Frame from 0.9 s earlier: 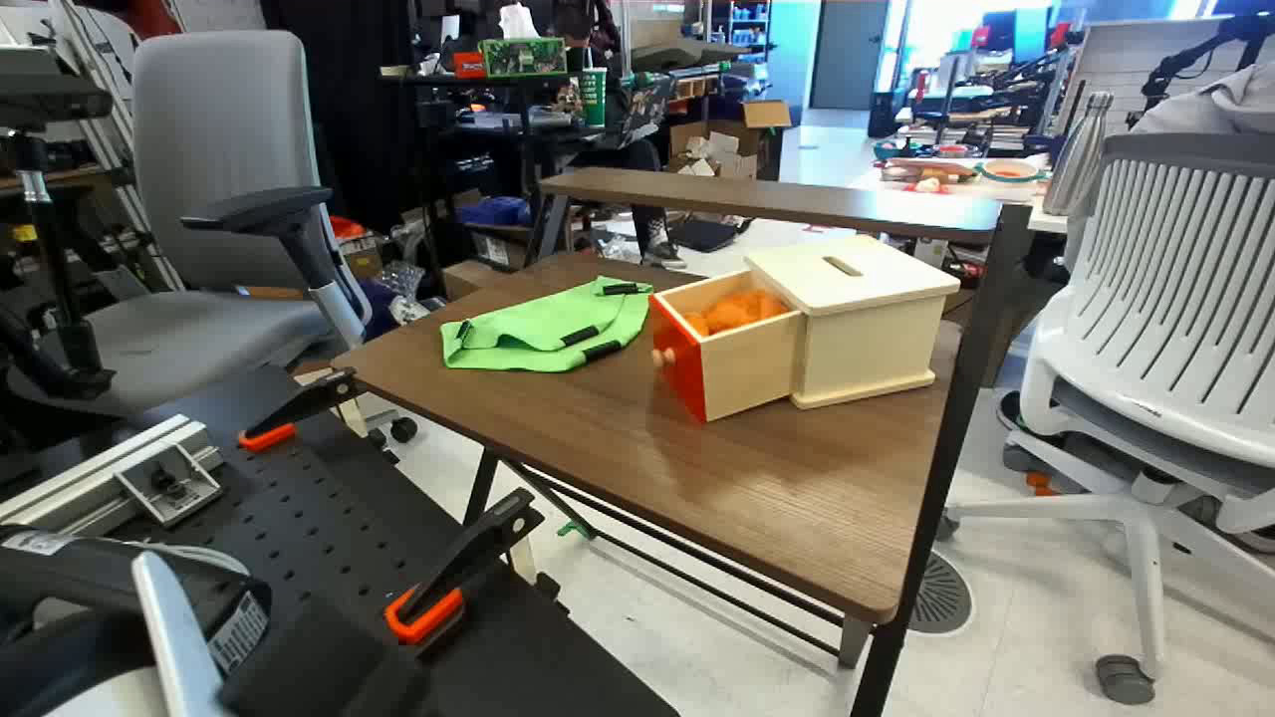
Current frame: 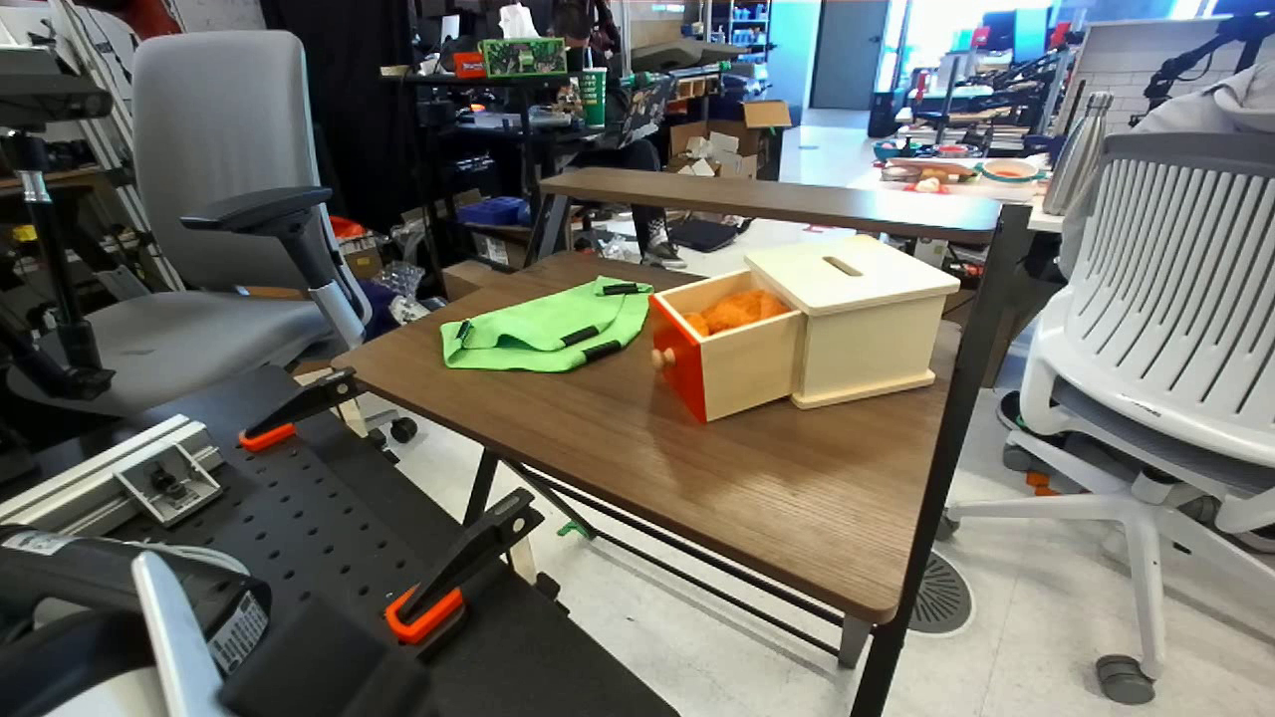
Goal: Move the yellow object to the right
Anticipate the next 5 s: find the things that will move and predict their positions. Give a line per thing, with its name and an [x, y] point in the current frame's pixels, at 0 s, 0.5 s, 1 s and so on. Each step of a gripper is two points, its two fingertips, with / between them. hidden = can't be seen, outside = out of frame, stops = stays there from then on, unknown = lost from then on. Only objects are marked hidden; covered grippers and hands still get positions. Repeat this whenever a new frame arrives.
gripper: outside outside/[397, 2] [559, 94]/[492, 91] [635, 158]/[574, 149] [650, 240]/[593, 226] [670, 281]/[614, 264] [686, 312]/[631, 293] [687, 315]/[635, 298] [684, 320]/[663, 313] [670, 306]/[651, 300] [592, 271]/[571, 265]

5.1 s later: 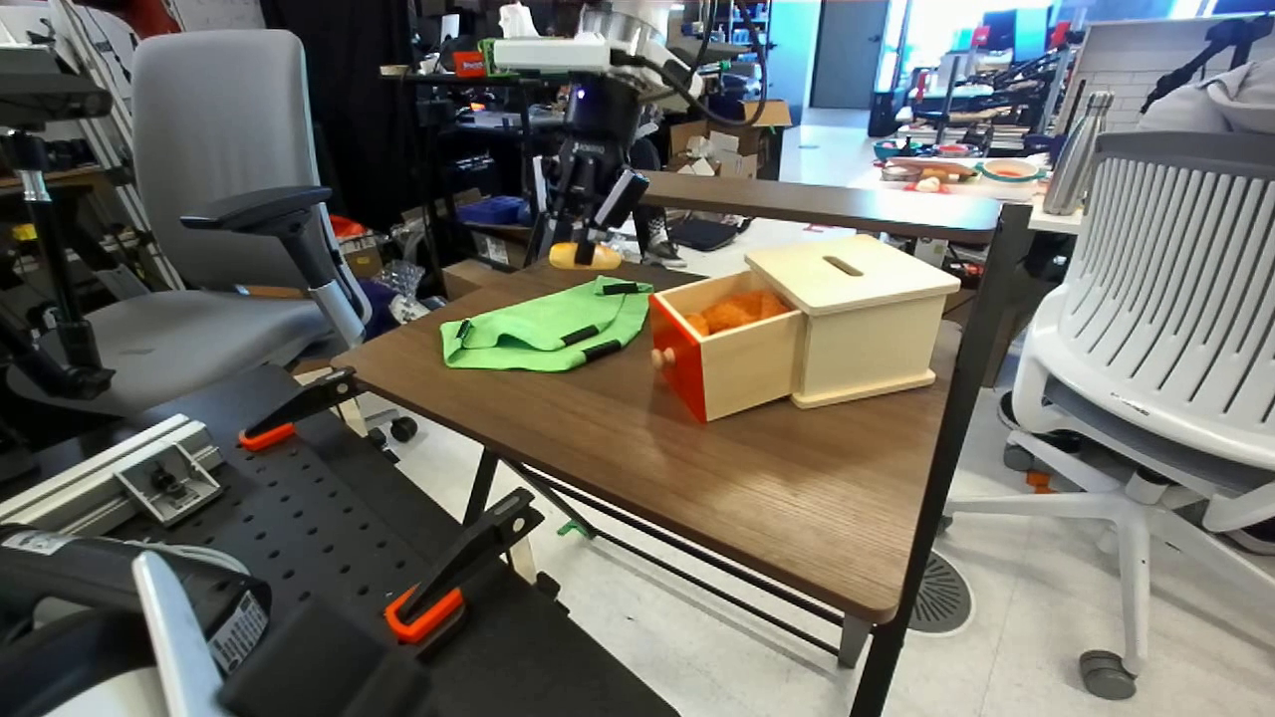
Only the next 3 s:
yellow toy bread roll: [586, 257] [602, 212] [777, 227] [853, 342] [831, 432] [824, 460] [819, 484]
gripper: [583, 264]/[562, 258] [592, 217]/[568, 213] [769, 242]/[739, 233] [842, 365]/[812, 348] [818, 452]/[793, 431] [814, 479]/[788, 456] [824, 482]/[767, 432]

